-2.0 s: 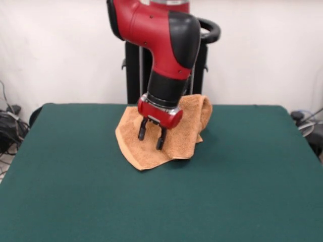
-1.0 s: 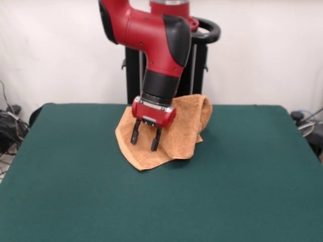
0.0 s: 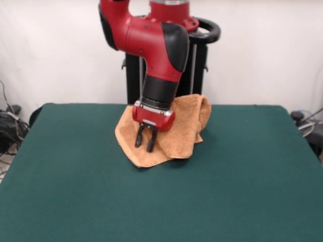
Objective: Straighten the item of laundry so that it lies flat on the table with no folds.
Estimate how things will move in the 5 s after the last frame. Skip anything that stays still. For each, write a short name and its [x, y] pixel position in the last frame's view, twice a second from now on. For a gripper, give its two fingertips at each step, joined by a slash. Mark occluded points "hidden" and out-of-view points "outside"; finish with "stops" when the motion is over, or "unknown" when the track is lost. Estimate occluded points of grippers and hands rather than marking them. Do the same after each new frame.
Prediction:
orange towel: [163, 130] [163, 130] [164, 130] [161, 132] [161, 128] [157, 112] [150, 101] [160, 94] [166, 89] [178, 73] [184, 67]
gripper: [150, 150]/[139, 147] [145, 149]/[145, 149] [144, 147]/[144, 147] [134, 143]/[134, 143] [127, 119]/[127, 119] [124, 89]/[124, 89] [141, 58]/[141, 58] [160, 47]/[160, 47] [162, 38]/[162, 38] [192, 5]/[192, 5] outside

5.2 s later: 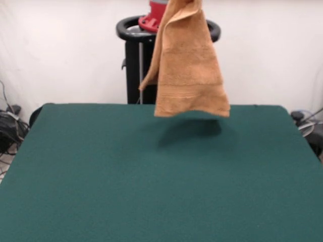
orange towel: [187, 64] [192, 62] [199, 63] [197, 73] [175, 103] [172, 121] [174, 128] [168, 122] [148, 90] [130, 83] [114, 84]
gripper: outside outside outside [208, 3]/[208, 3] [173, 39]/[173, 39] [172, 66]/[172, 66] [174, 78]/[174, 78] [156, 68]/[156, 68] [147, 32]/[147, 32] [132, 21]/[132, 21] [113, 20]/[113, 20]

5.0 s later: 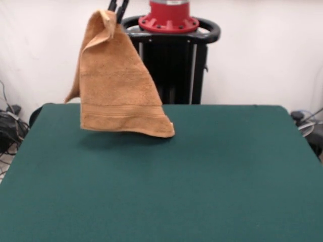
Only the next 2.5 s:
orange towel: [114, 84] [97, 82] [72, 80] [55, 85] [120, 96] [116, 104]
gripper: [108, 20]/[108, 20] [87, 15]/[87, 15] [62, 6]/[62, 6] [55, 0]/[55, 0] [135, 28]/[135, 28] [129, 31]/[129, 31]

